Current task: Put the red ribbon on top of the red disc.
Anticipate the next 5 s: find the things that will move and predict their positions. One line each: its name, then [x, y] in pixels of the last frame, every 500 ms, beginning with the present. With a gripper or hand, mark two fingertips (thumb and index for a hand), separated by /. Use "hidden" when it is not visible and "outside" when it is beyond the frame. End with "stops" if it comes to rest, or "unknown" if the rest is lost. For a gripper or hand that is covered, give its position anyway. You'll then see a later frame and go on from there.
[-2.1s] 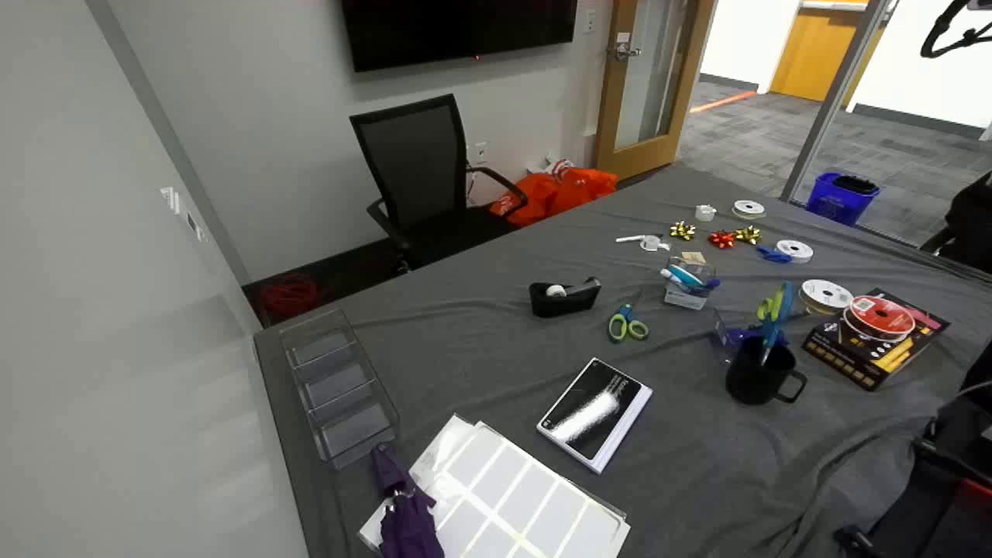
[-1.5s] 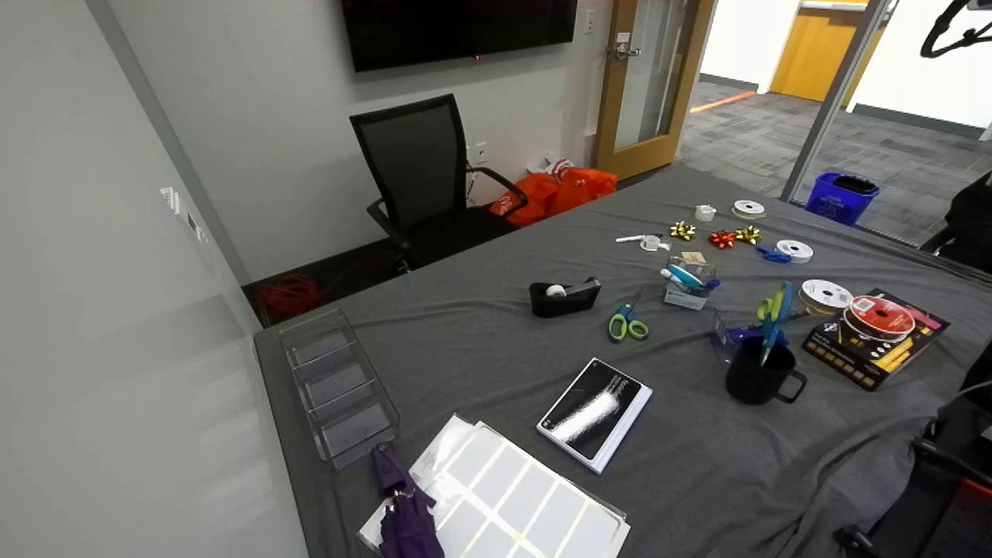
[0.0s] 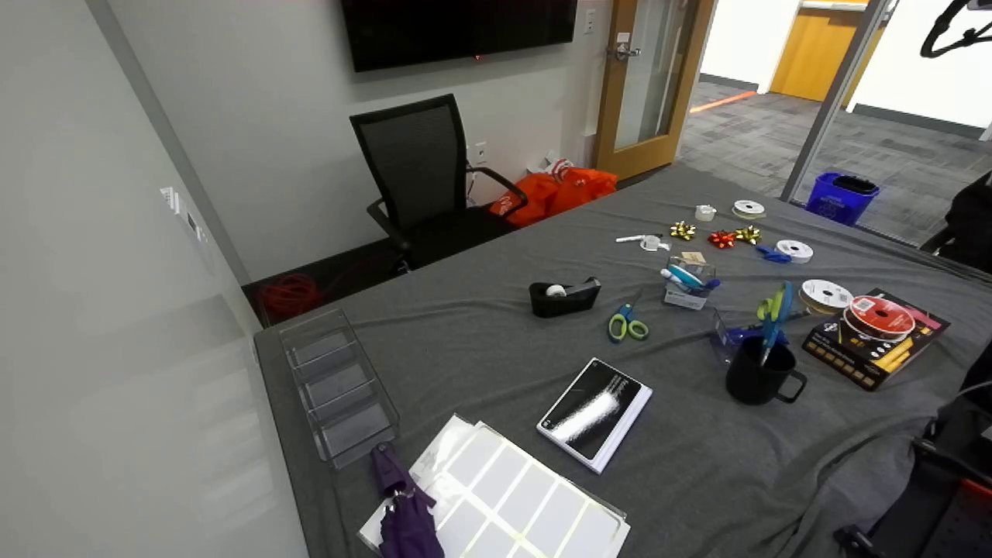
gripper: outside outside outside outside outside outside outside outside [936, 171]/[911, 170] [870, 166]/[827, 163] [860, 166]/[811, 161]

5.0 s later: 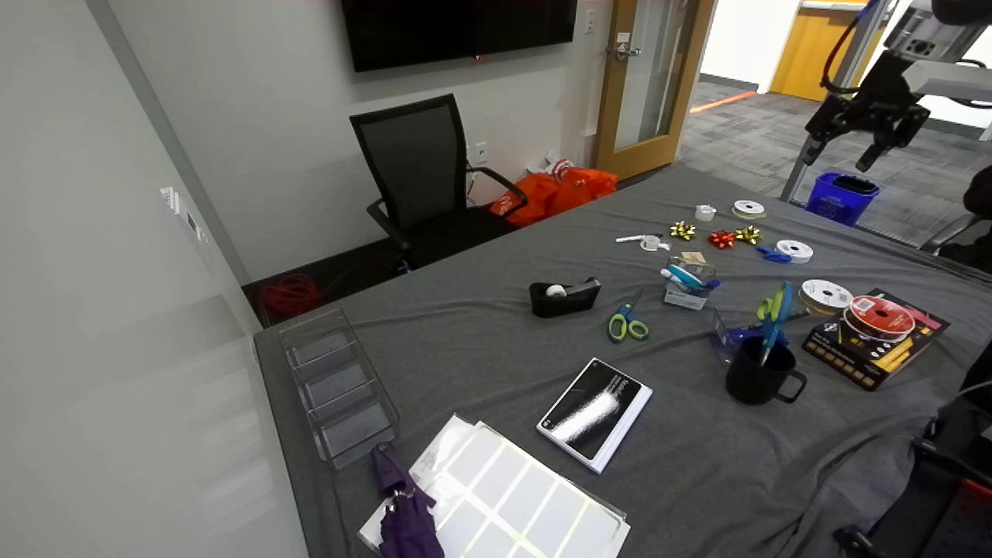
human hand: outside outside outside outside [980, 197]/[967, 205] [983, 140]/[972, 150] [984, 137]/[972, 147] [974, 151]/[959, 161] outside outside outside
gripper: [860, 166]/[811, 161] [852, 170]/[800, 164] [800, 185]/[750, 179] [775, 191]/[732, 183] [776, 184]/[737, 188] [768, 176]/[731, 182] [753, 195]/[719, 198] [744, 221]/[715, 220] [739, 231]/[710, 230] stops

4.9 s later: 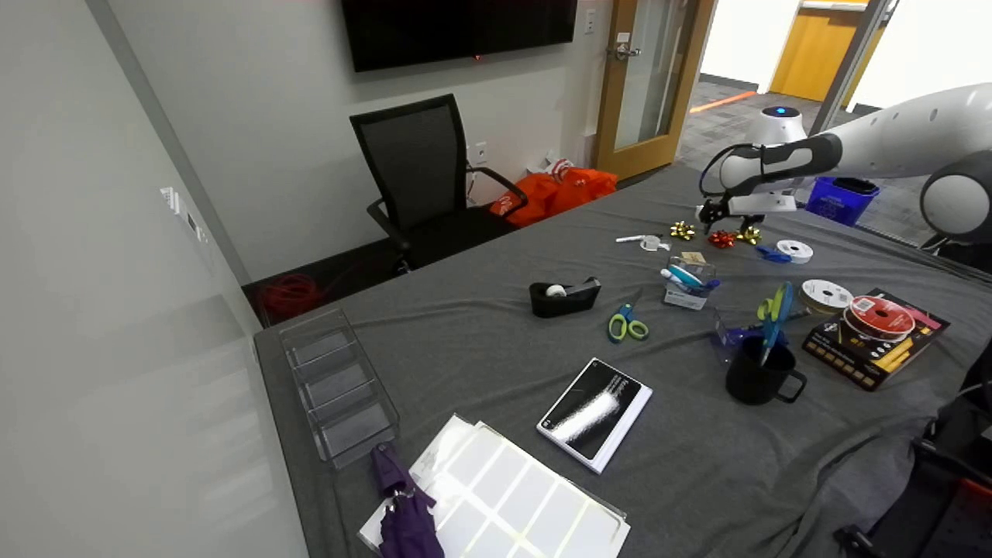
red ribbon bow: [722, 239] [722, 239] [722, 239] [721, 230] [720, 220] [729, 220] [742, 228] [748, 234] [761, 243] [784, 254] [816, 264]
gripper: [741, 232]/[708, 233] [736, 237]/[713, 237] [727, 238]/[721, 238] [725, 230]/[725, 230] [721, 214]/[720, 214] [726, 219]/[726, 219] [747, 227]/[747, 227] [748, 229]/[748, 229] [762, 243]/[762, 243] [784, 261]/[784, 261] [815, 265]/[814, 265]

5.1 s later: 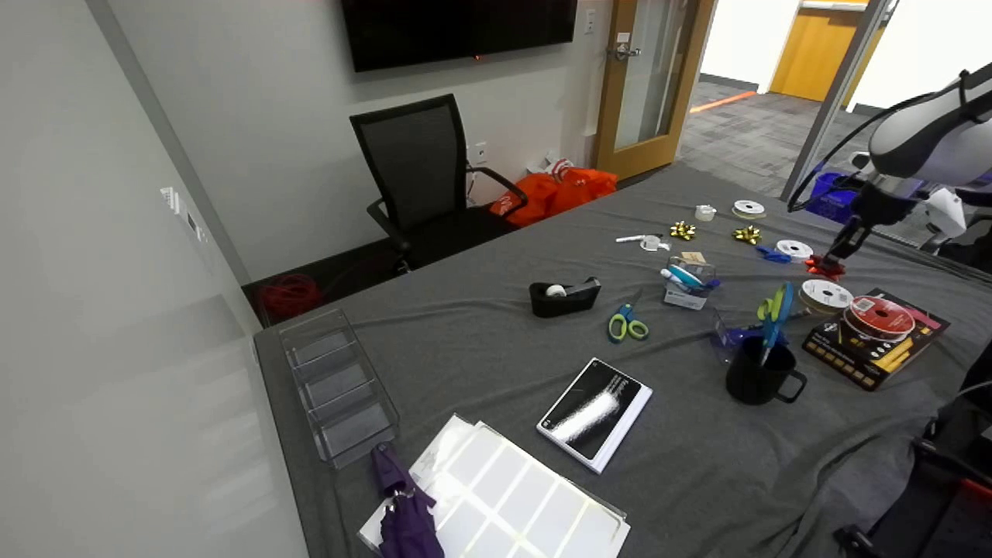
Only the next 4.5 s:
red ribbon bow: [825, 267] [867, 284] [883, 299] [884, 304] [887, 305] [882, 300] [884, 301] [885, 305] stops
gripper: [825, 266]/[825, 266] [874, 284]/[874, 284] [886, 301]/[886, 301] [891, 305]/[891, 305] [894, 300]/[897, 308] [894, 290]/[901, 311] [895, 289]/[905, 315] [897, 300]/[909, 325] [898, 299]/[912, 324] [910, 295]/[930, 319]

